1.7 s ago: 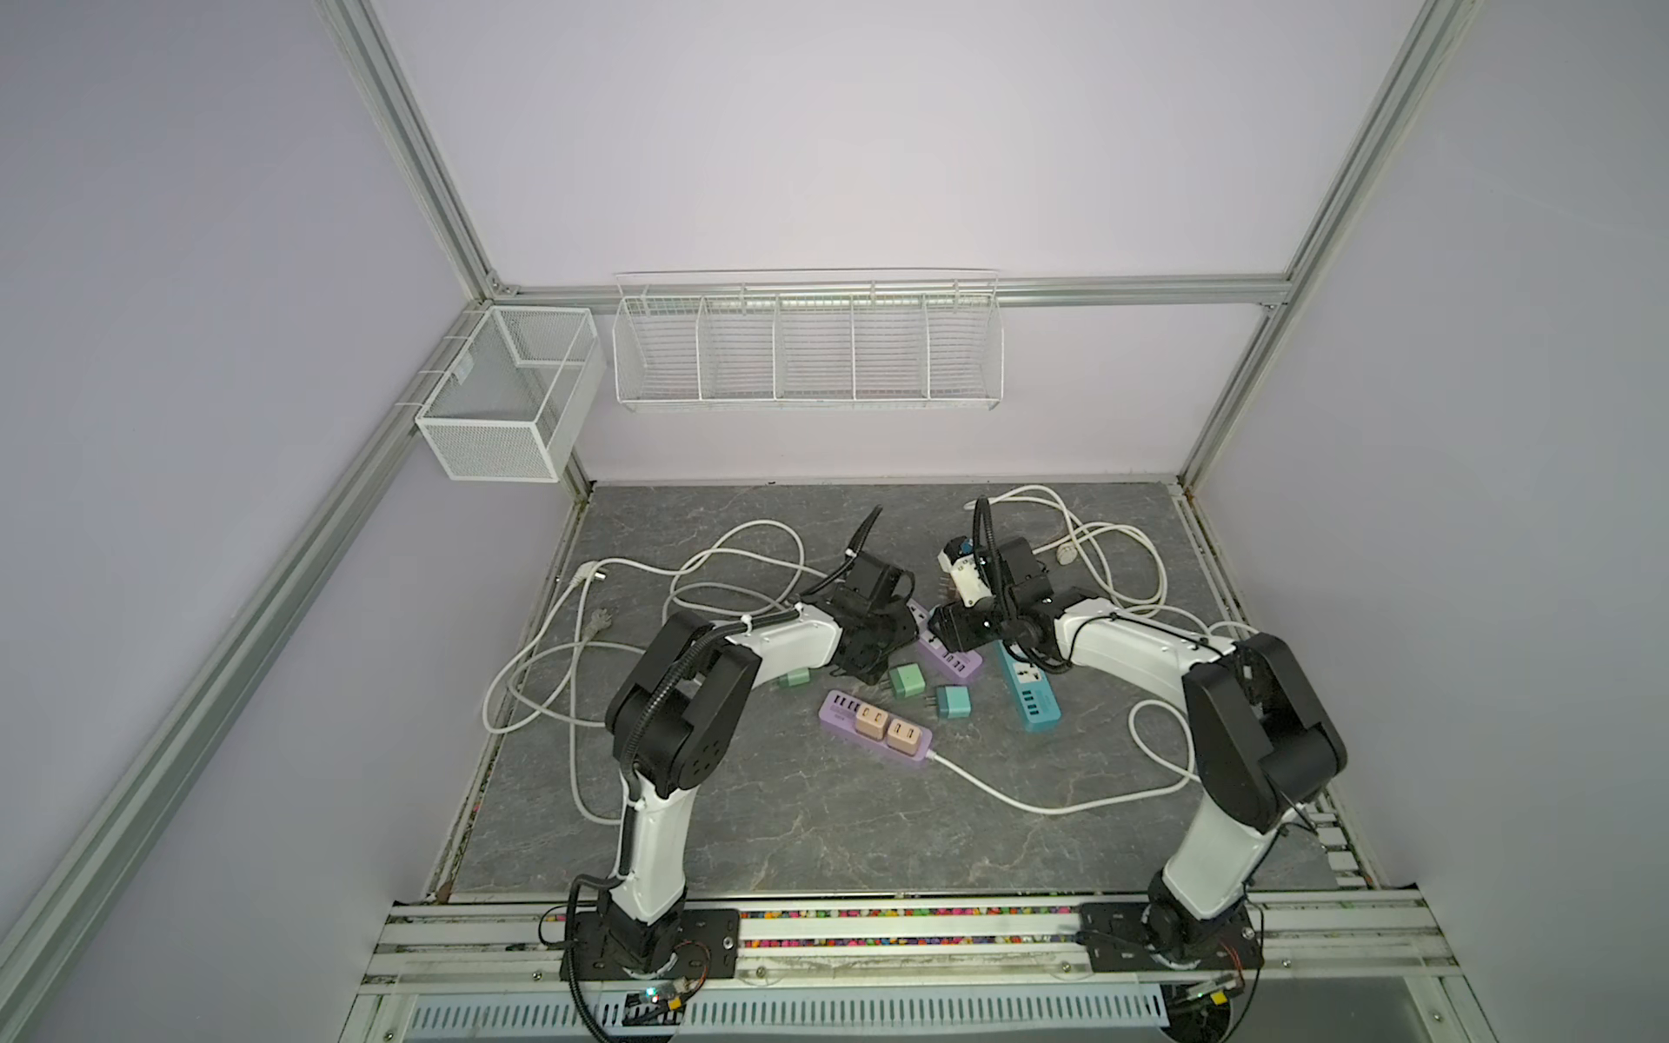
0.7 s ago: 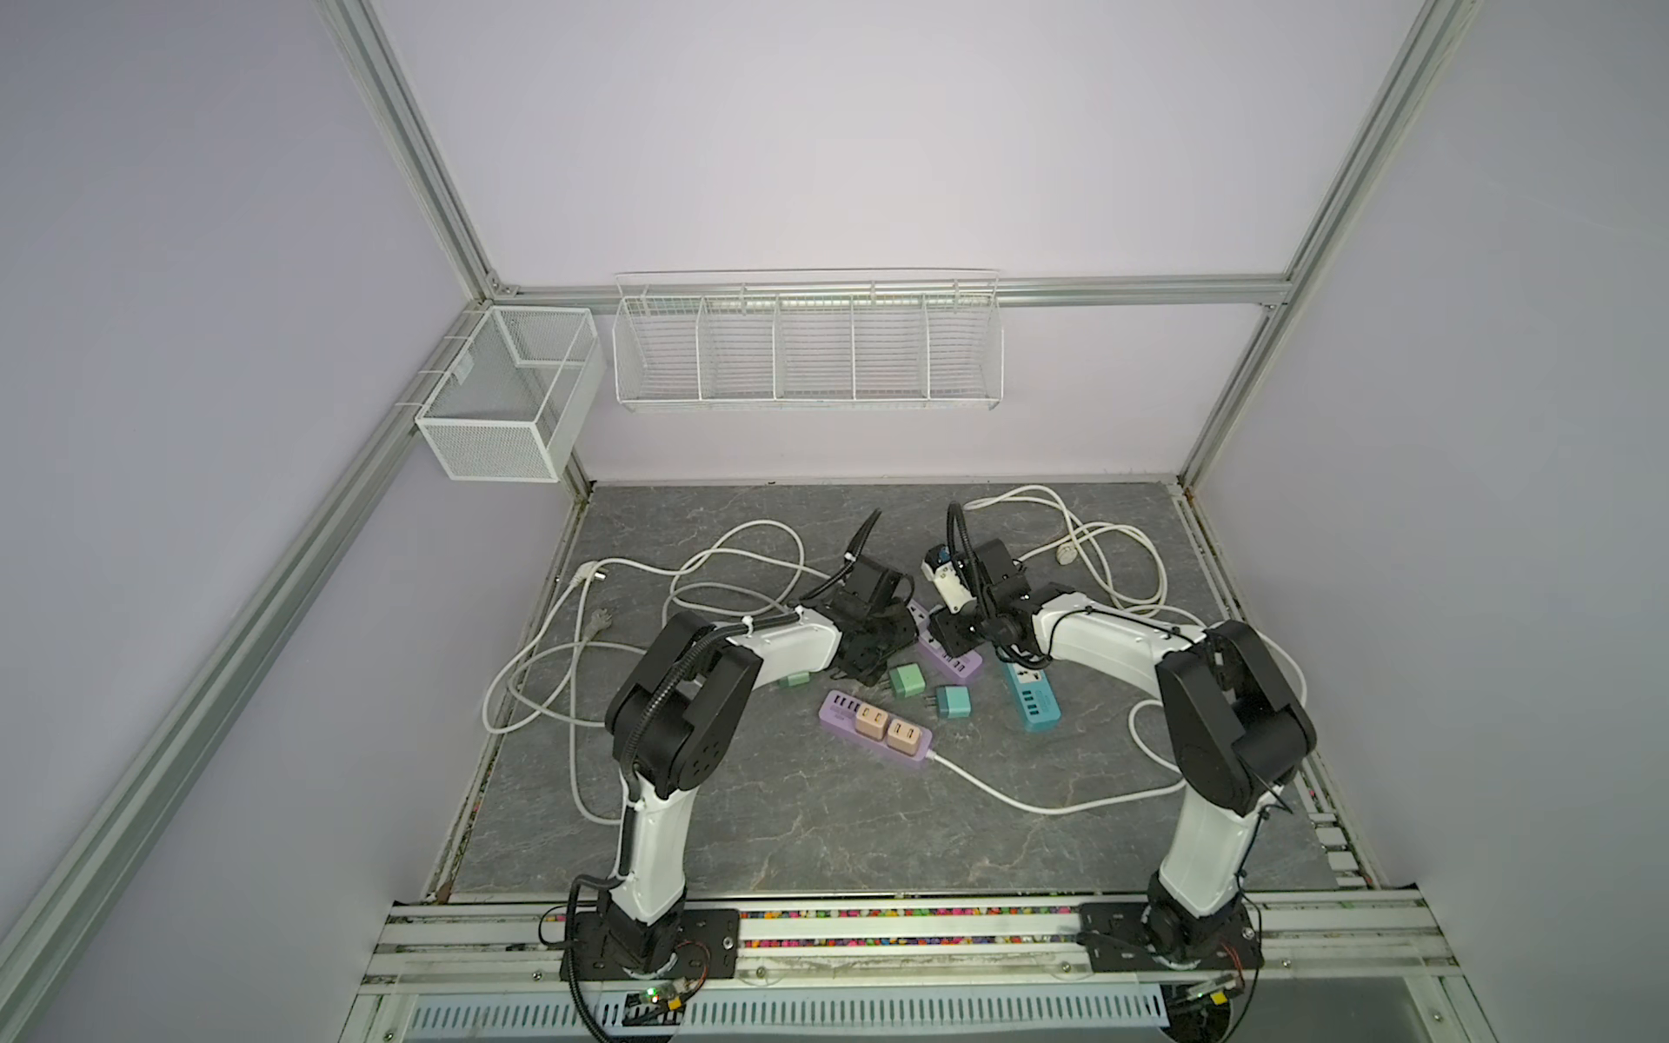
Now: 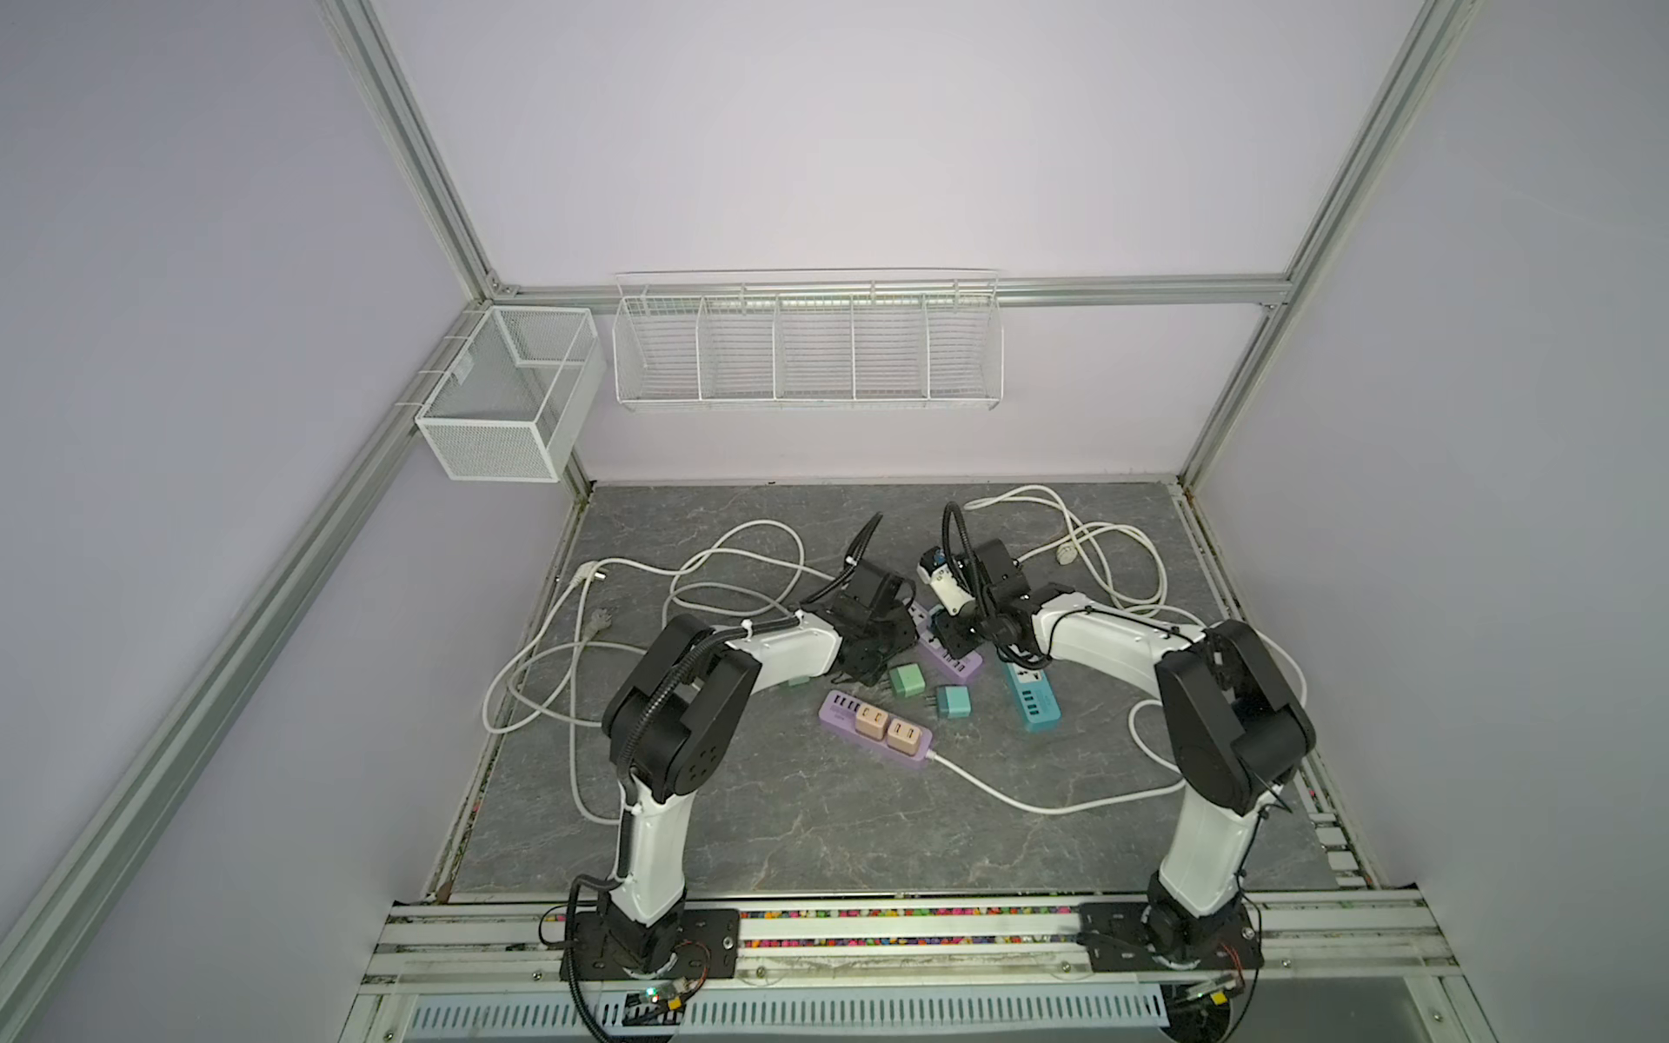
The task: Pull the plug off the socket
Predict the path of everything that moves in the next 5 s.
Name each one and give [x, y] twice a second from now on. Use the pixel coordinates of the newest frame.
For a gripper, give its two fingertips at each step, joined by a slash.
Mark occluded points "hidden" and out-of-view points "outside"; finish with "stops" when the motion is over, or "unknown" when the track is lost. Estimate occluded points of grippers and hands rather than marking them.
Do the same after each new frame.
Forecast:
teal plug: hidden hidden [941, 621] [942, 620] [944, 619] [946, 618] [948, 607] [953, 581] [974, 582] [1001, 619] [1000, 667]
right gripper: [931, 623]/[949, 649] [932, 622]/[950, 645] [933, 621]/[951, 641] [935, 619]/[952, 638] [936, 617]/[952, 636] [938, 614]/[952, 634] [940, 603]/[954, 623] [945, 578]/[958, 596] [966, 580]/[977, 599] [992, 616]/[1000, 637] [991, 662]/[998, 683]

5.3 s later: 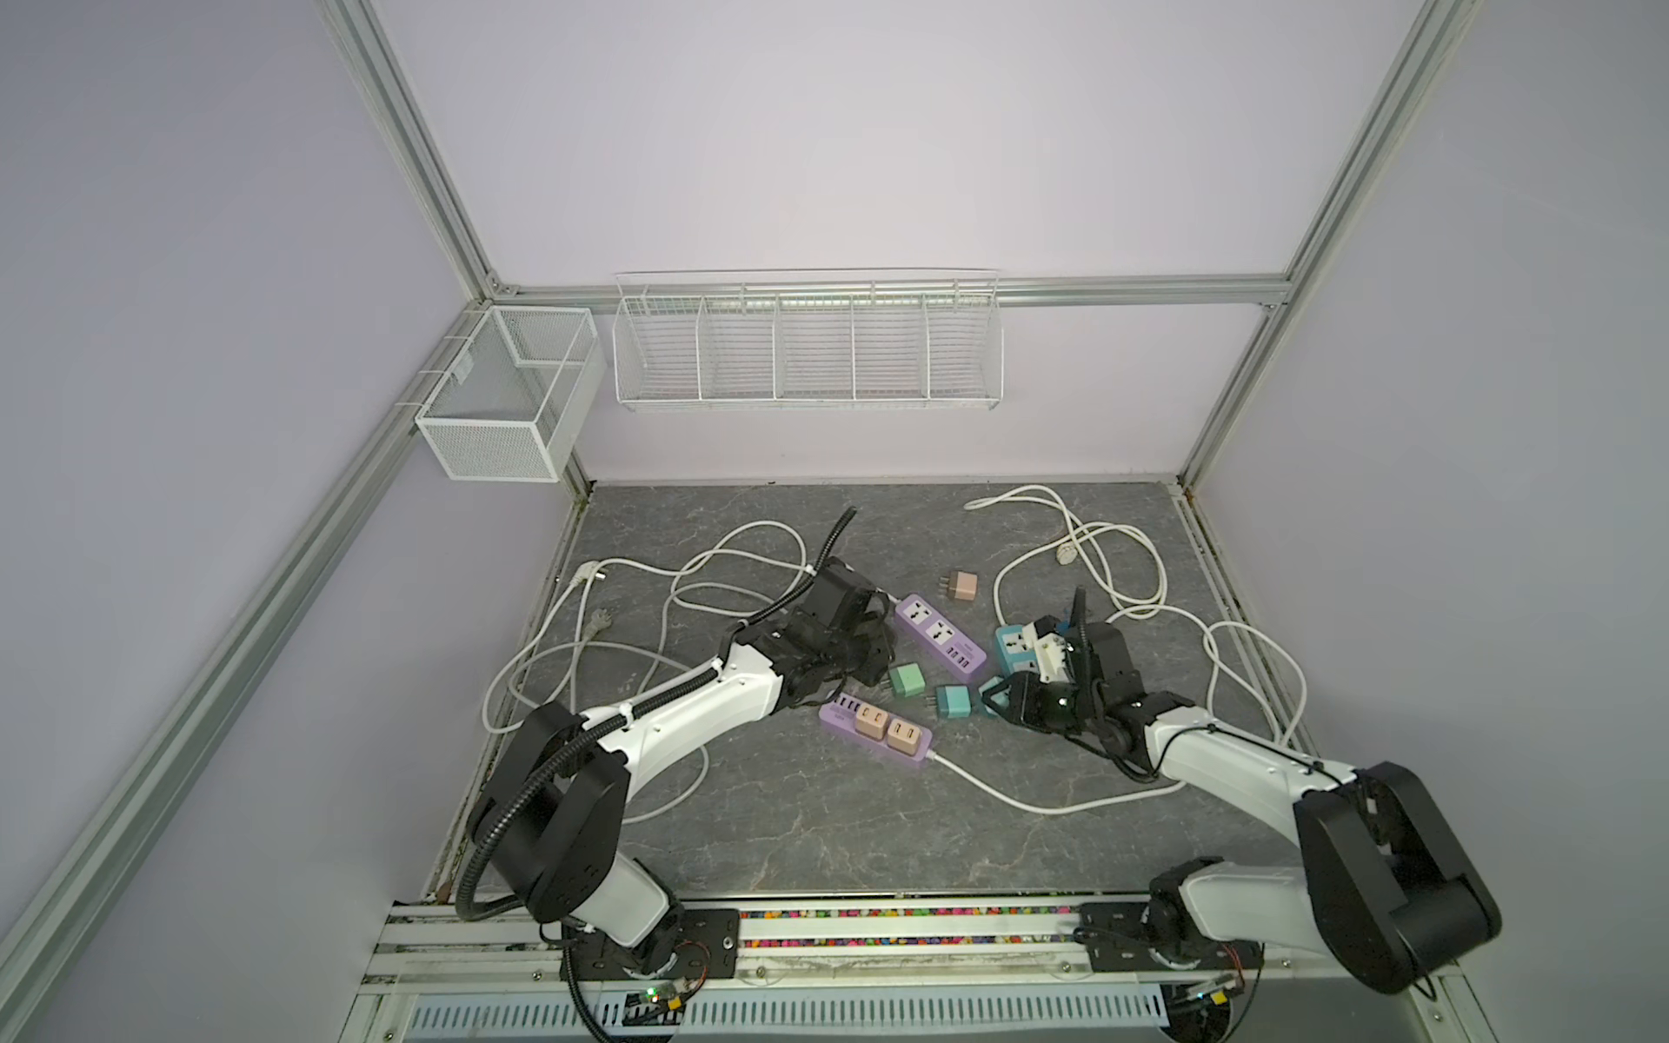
left gripper: [889, 628]/[884, 660] [889, 633]/[884, 664] [885, 640]/[879, 670] [861, 653]/[859, 682] [830, 673]/[833, 701] [814, 704]/[819, 732] stops
right gripper: [988, 688]/[994, 709] [988, 699]/[996, 720] [990, 692]/[1001, 718] [984, 676]/[998, 704] [963, 672]/[980, 701] [902, 714]/[925, 745] [860, 722]/[888, 751] [857, 721]/[885, 748] stops

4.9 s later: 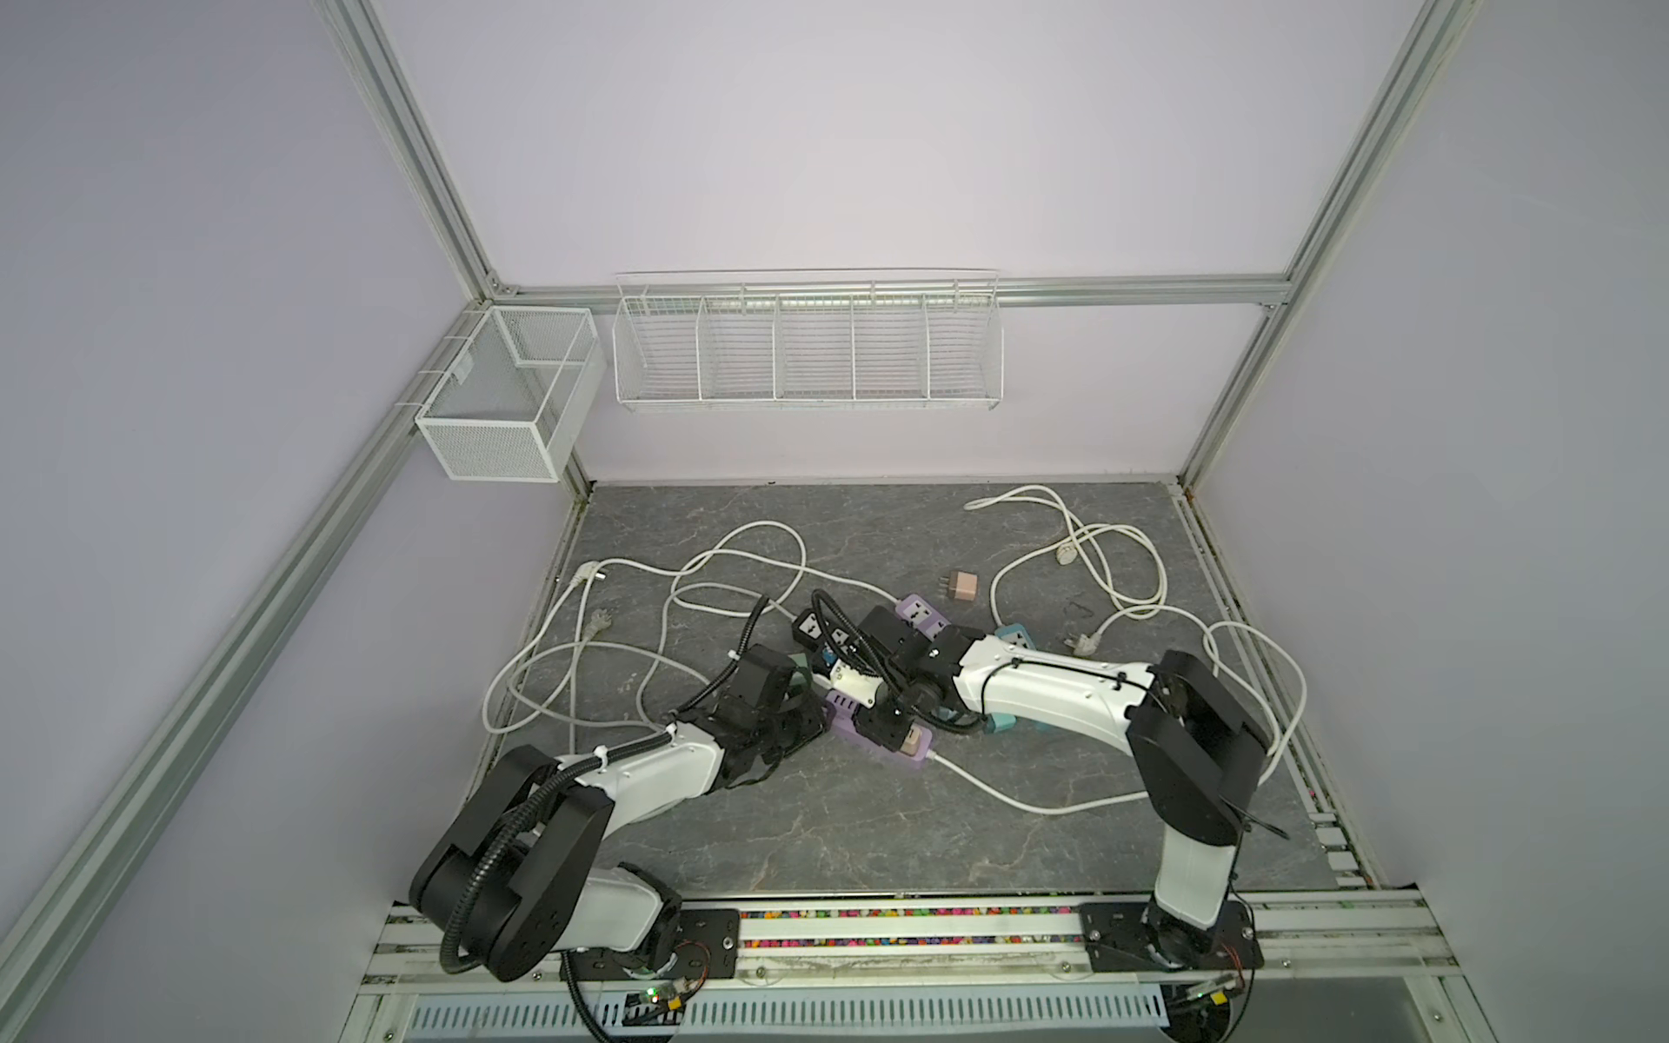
pink plug: hidden hidden hidden hidden [879, 699] [893, 668] [915, 610] [889, 588] [865, 588] [850, 600] [854, 605]
left gripper: [824, 701]/[829, 727] [829, 699]/[832, 725] [832, 699]/[834, 725] [834, 701]/[837, 727] [833, 701]/[835, 727] [827, 705]/[830, 732] [820, 690]/[822, 718] [810, 675]/[813, 702] stops
right gripper: [858, 720]/[881, 738] [858, 720]/[881, 738] [861, 722]/[884, 738] [865, 722]/[886, 740] [866, 705]/[887, 723] [880, 665]/[901, 683] [902, 606]/[921, 624] [878, 581]/[891, 603] [856, 578]/[865, 602] stops

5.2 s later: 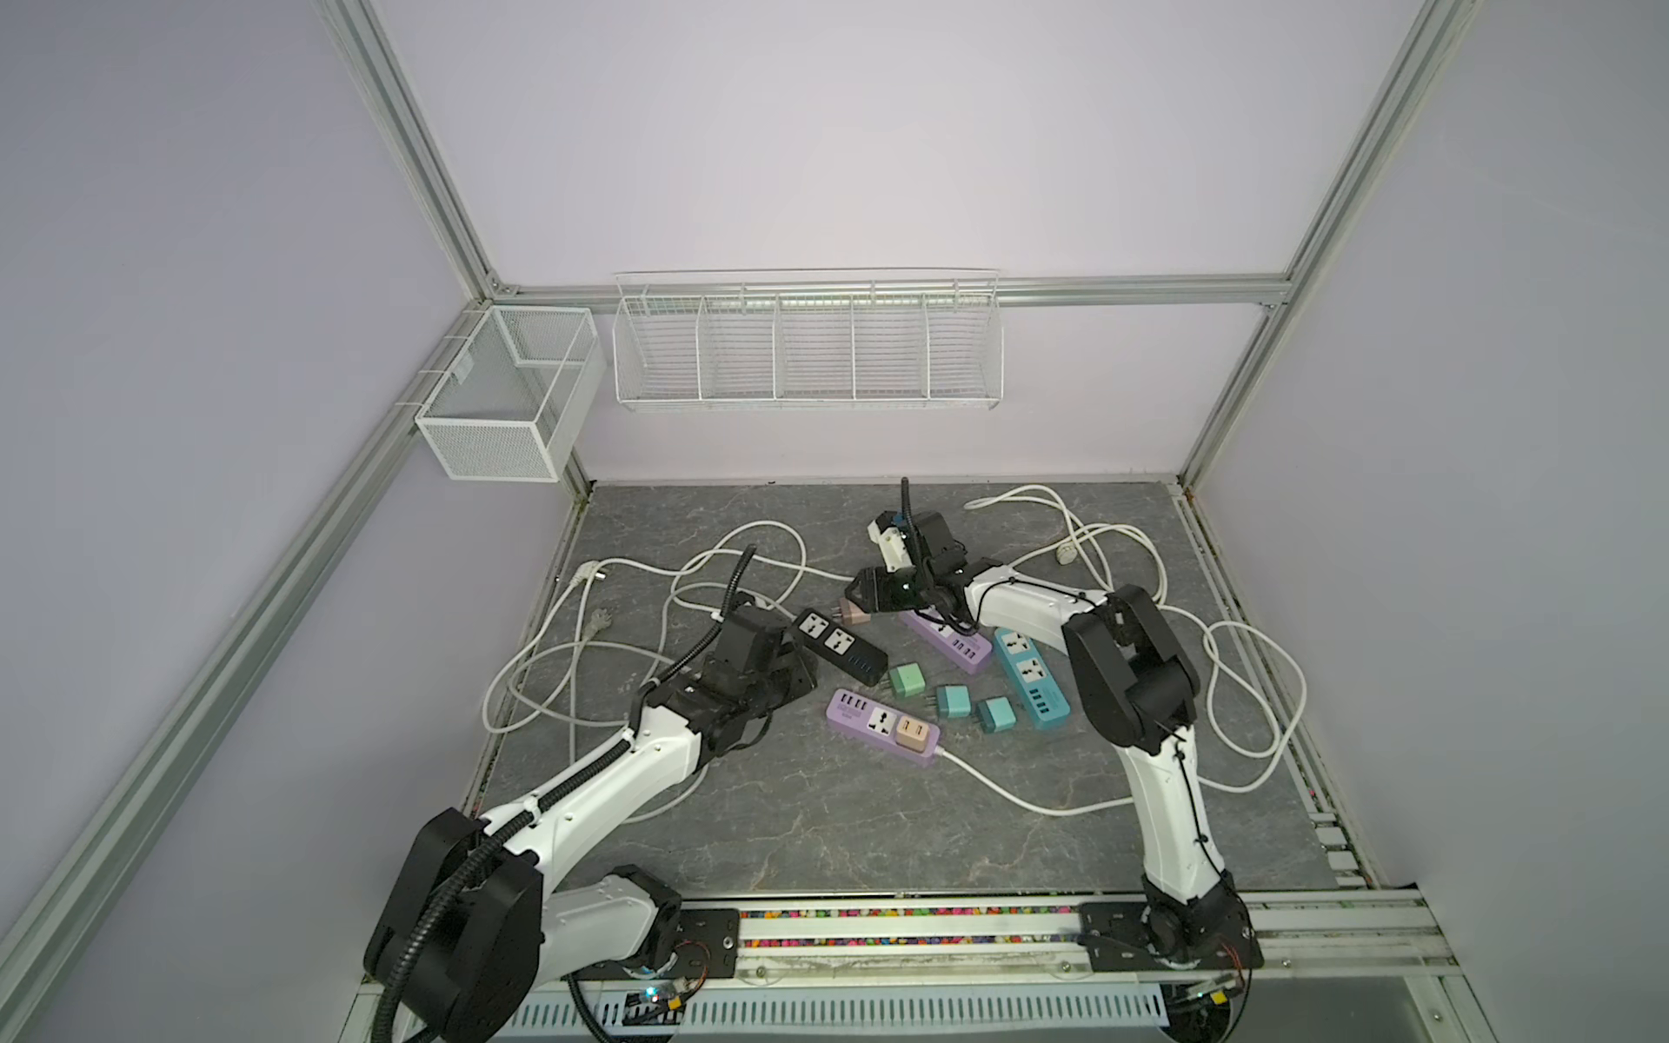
left gripper: [811, 665]/[814, 691] [824, 672]/[827, 698] [838, 681]/[839, 708] [851, 694]/[846, 722] [856, 696]/[850, 722] [848, 702]/[847, 728] [840, 707]/[845, 733] [841, 707]/[847, 733] [842, 705]/[848, 731] [849, 702]/[854, 727] [854, 700]/[860, 723]
right gripper: [850, 581]/[858, 610] [870, 618]/[887, 646] [889, 663]/[913, 692] [899, 730]/[926, 758] [896, 737]/[925, 762] [894, 734]/[922, 757] stops

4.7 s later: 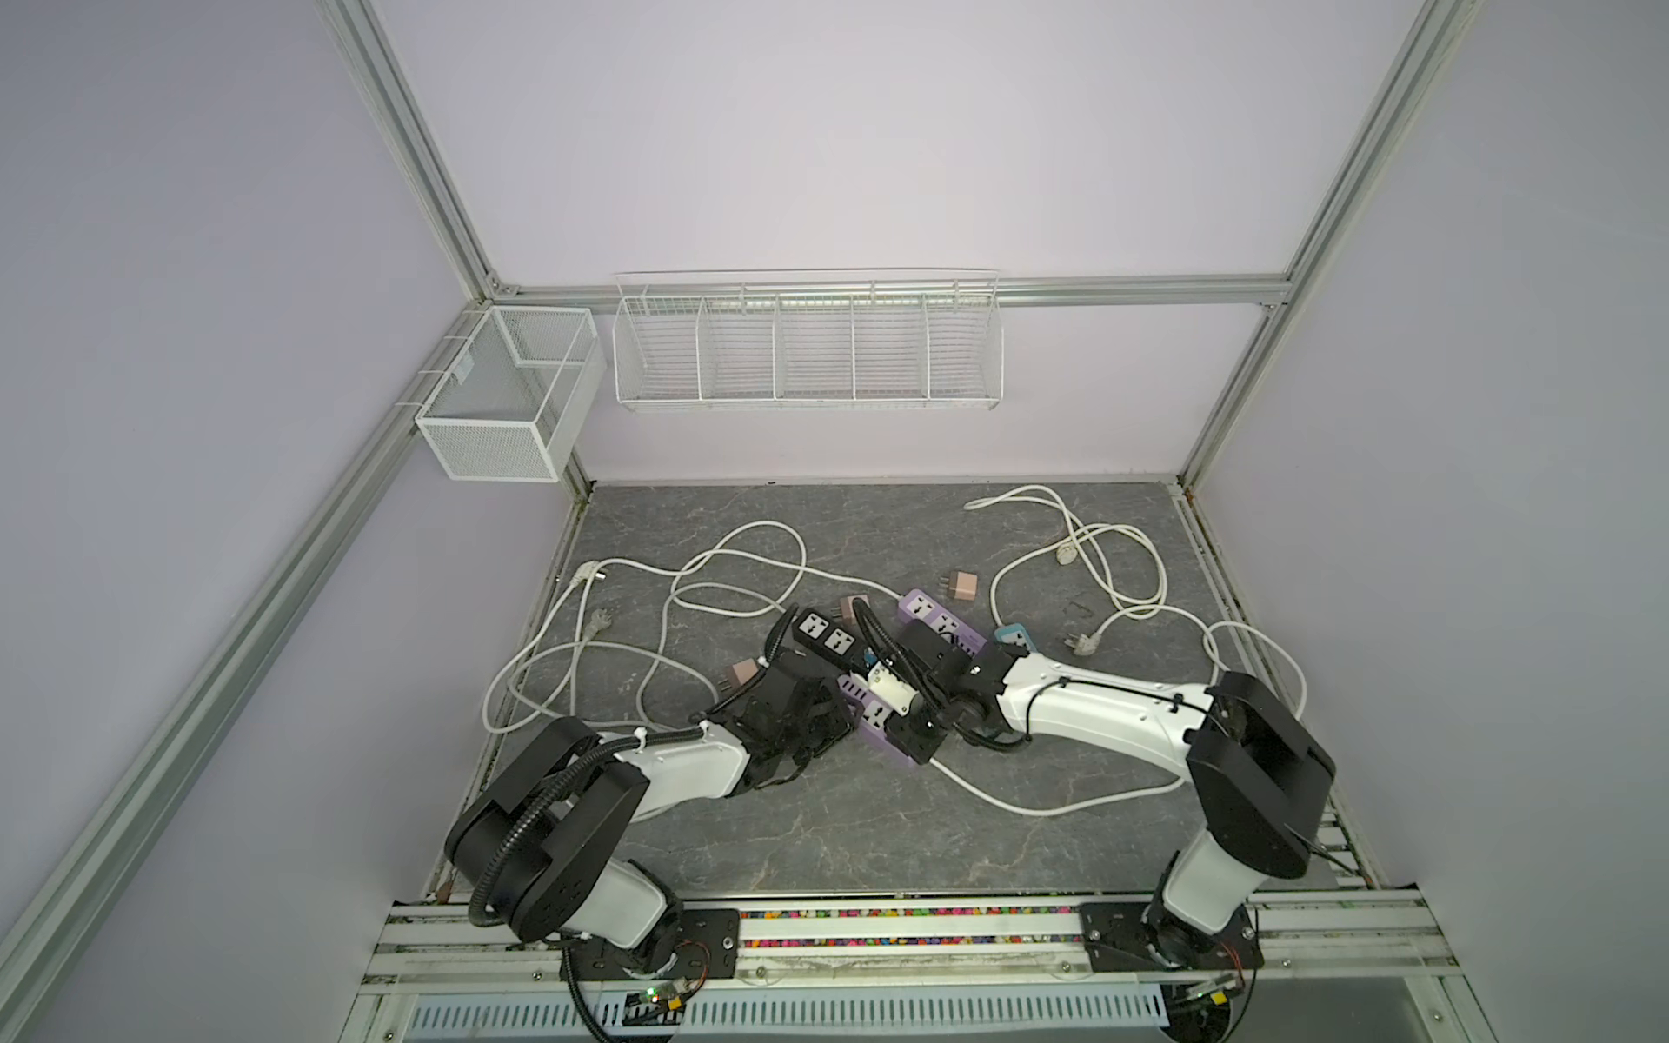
pink plug: hidden hidden hidden hidden hidden [905, 701] [876, 693] [836, 715] [816, 724] stops
left gripper: [853, 701]/[858, 725] [855, 699]/[860, 722] [853, 698]/[858, 722] [851, 696]/[856, 722] [850, 696]/[855, 722] [846, 692]/[851, 718] [809, 676]/[811, 702] [777, 678]/[779, 707] stops
right gripper: [887, 730]/[913, 754] [887, 727]/[913, 751] [890, 724]/[915, 746] [894, 720]/[918, 741] [901, 713]/[922, 734] [891, 701]/[914, 719] [860, 687]/[884, 708] [820, 712]/[844, 731] [803, 719]/[824, 739] stops

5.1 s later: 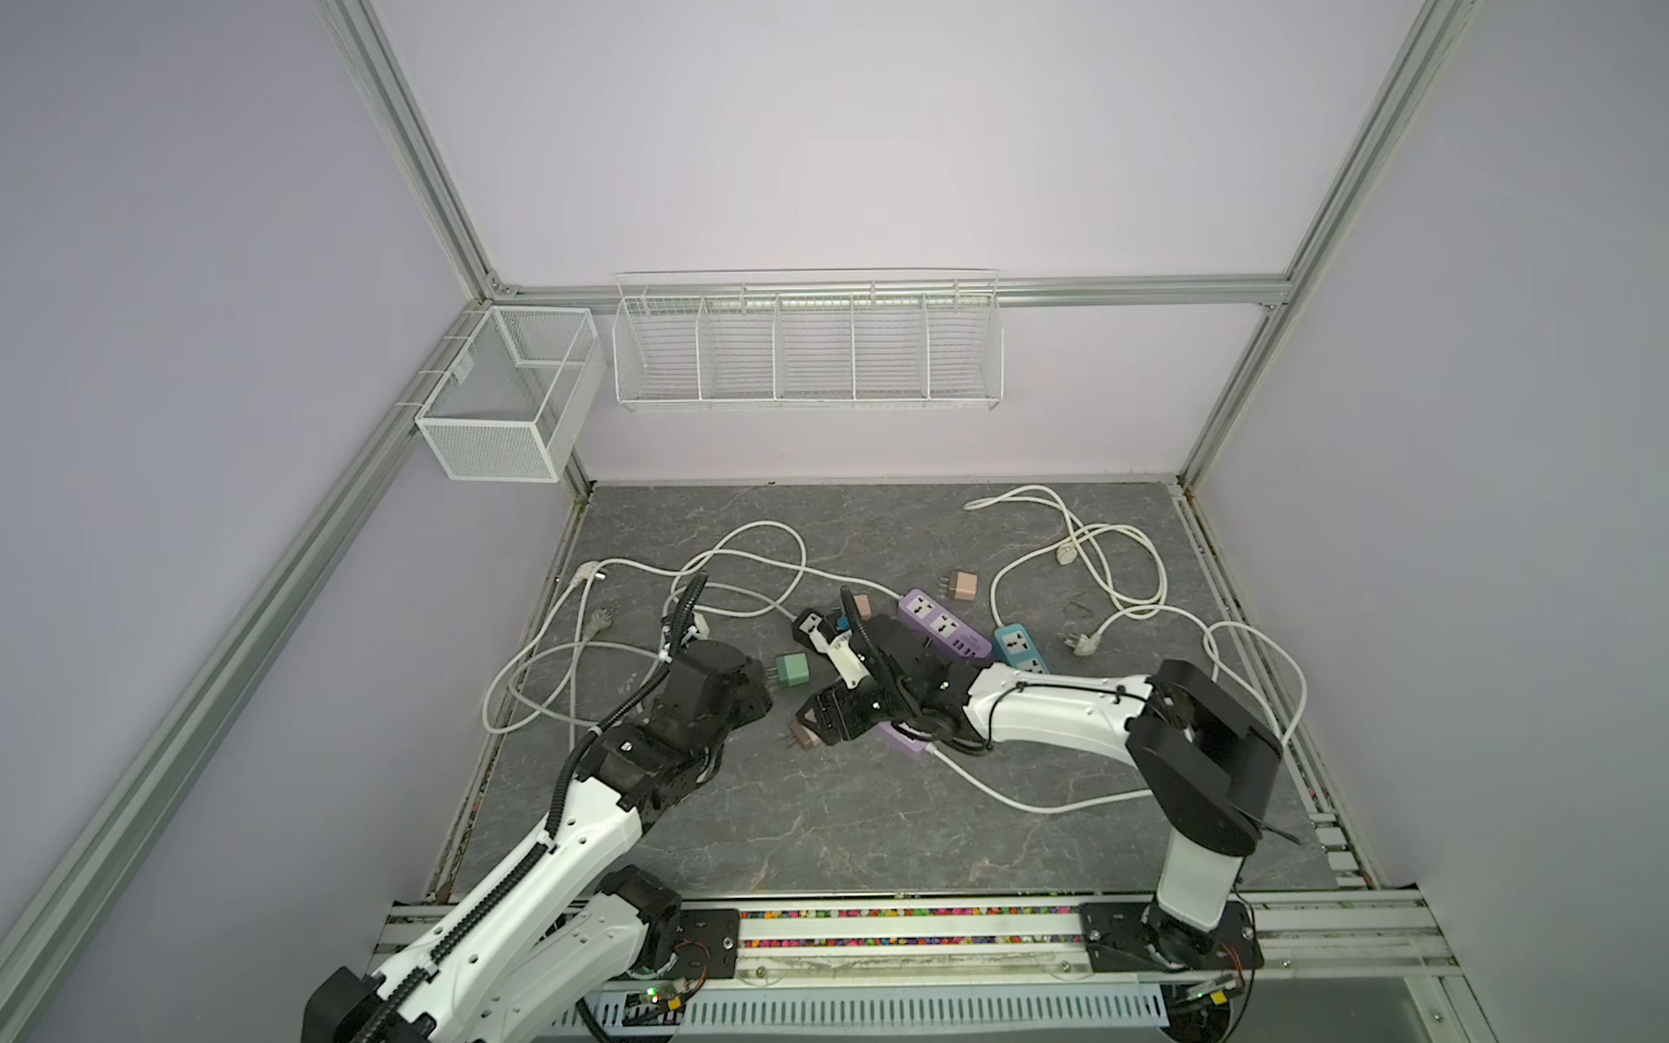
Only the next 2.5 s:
left gripper: [764, 678]/[767, 707] [686, 608]/[699, 635] [653, 614]/[669, 628] [676, 623]/[694, 650] stops
right gripper: [798, 712]/[824, 741] [959, 592]/[968, 630] [1097, 626]/[1097, 656] [1086, 646]/[1089, 677] stops

